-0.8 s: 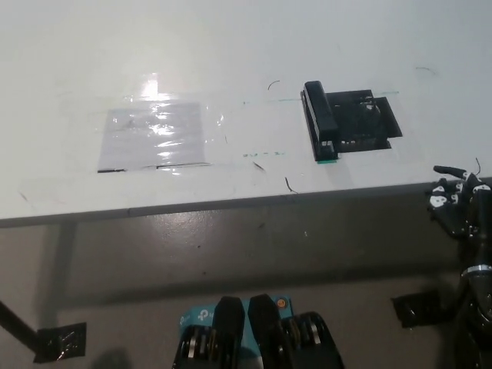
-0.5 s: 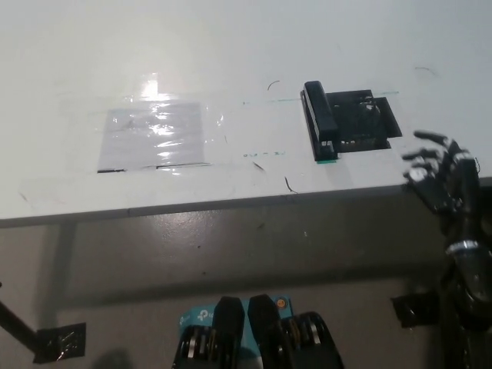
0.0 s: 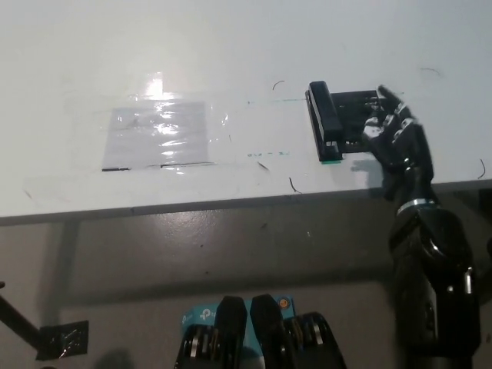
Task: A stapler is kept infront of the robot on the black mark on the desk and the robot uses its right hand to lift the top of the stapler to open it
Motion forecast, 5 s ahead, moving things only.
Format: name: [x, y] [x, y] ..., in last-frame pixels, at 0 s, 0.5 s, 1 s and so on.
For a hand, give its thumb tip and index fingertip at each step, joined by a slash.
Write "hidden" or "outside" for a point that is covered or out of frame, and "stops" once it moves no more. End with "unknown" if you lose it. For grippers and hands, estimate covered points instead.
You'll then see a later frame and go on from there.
black stapler: [321, 121] [321, 121] [321, 121] [323, 121] [321, 118] [320, 111] [324, 99] [320, 95] [323, 116] [324, 121] [324, 121]
right robot hand: [371, 123]/[380, 87] [348, 153]/[363, 139] [330, 157]/[345, 150] [324, 143]/[337, 139] [307, 109]/[324, 109] [296, 81]/[315, 83] [301, 68]/[316, 69] [317, 24]/[332, 17] outside outside [397, 100]/[399, 55]
left robot hand: [0, 311]/[4, 284] [0, 316]/[8, 284] [0, 317]/[9, 284] [0, 322]/[9, 288] [2, 330]/[11, 294] [3, 333]/[12, 296] [4, 331]/[12, 300] [4, 337]/[12, 305] stops

